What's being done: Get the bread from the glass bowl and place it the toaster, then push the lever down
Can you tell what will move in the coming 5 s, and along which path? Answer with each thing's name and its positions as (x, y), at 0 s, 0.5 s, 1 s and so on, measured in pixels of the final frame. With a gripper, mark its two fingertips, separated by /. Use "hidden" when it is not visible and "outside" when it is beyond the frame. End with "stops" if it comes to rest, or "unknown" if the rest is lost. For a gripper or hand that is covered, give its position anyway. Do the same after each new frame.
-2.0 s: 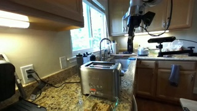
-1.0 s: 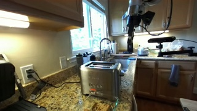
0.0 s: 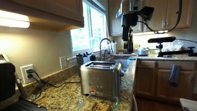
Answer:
gripper: (129, 48)/(126, 49) (129, 48)/(126, 50) (129, 49)/(126, 51) (128, 50)/(122, 53) (121, 54)/(113, 57) (118, 61)/(108, 68) (118, 65)/(108, 74) (118, 66)/(108, 75) (115, 73)/(105, 84) (110, 85)/(99, 99) (106, 97)/outside

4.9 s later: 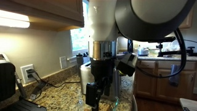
slice of bread: (97, 109) (97, 109) (97, 109) (97, 109) (97, 109) (97, 108) (97, 101) (95, 83) (94, 66) (96, 57) (97, 60)
gripper: (106, 95)/outside (103, 103)/outside (97, 103)/outside (94, 110)/outside (89, 109)/(87, 110) (89, 107)/(87, 109) (92, 94)/(90, 96) (92, 75)/(90, 76) (90, 59)/(89, 60) (93, 52)/(91, 53) (95, 55)/(94, 56)

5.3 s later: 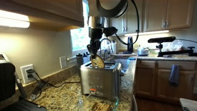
gripper: (94, 57)/(93, 58) (95, 59)/(95, 60) (100, 59)/(98, 63) (106, 60)/(101, 66) (111, 55)/(107, 60) (112, 54)/(108, 58) (112, 54)/(108, 58) (114, 48)/(110, 51) (120, 43)/(116, 46) (125, 48)/(121, 51) (125, 51)/(120, 54)

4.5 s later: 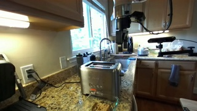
gripper: (125, 49)/(121, 52) (125, 51)/(120, 54) (123, 51)/(119, 55) (126, 55)/(121, 58) (126, 62)/(123, 64) (124, 66)/(123, 67) (124, 70)/(124, 70) (121, 71)/(121, 71) (123, 71)/(123, 71) (124, 72)/(124, 72) (121, 73)/(121, 74)

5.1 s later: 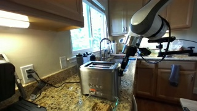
toaster lever: (121, 75) (120, 79) (121, 80) (121, 77) (122, 76) stops
gripper: (121, 74)/(121, 74) (121, 79)/(121, 79) (122, 88)/(122, 88) (123, 86)/(123, 89) (125, 70)/(124, 74) (124, 64)/(123, 66) (124, 64)/(122, 66) (125, 65)/(124, 68) (126, 68)/(126, 69) (127, 72)/(127, 72) (126, 72)/(126, 73)

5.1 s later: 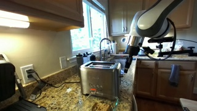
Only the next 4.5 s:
toaster lever: (122, 76) (122, 76) (121, 76) (121, 78) (121, 81) stops
gripper: (125, 72)/(125, 72) (122, 73)/(122, 73) (121, 74)/(121, 74) (121, 76)/(121, 76) (122, 80)/(122, 80) (122, 81)/(122, 81) (121, 80)/(121, 81) (124, 75)/(124, 78) (127, 64)/(129, 68) (129, 59)/(131, 63)

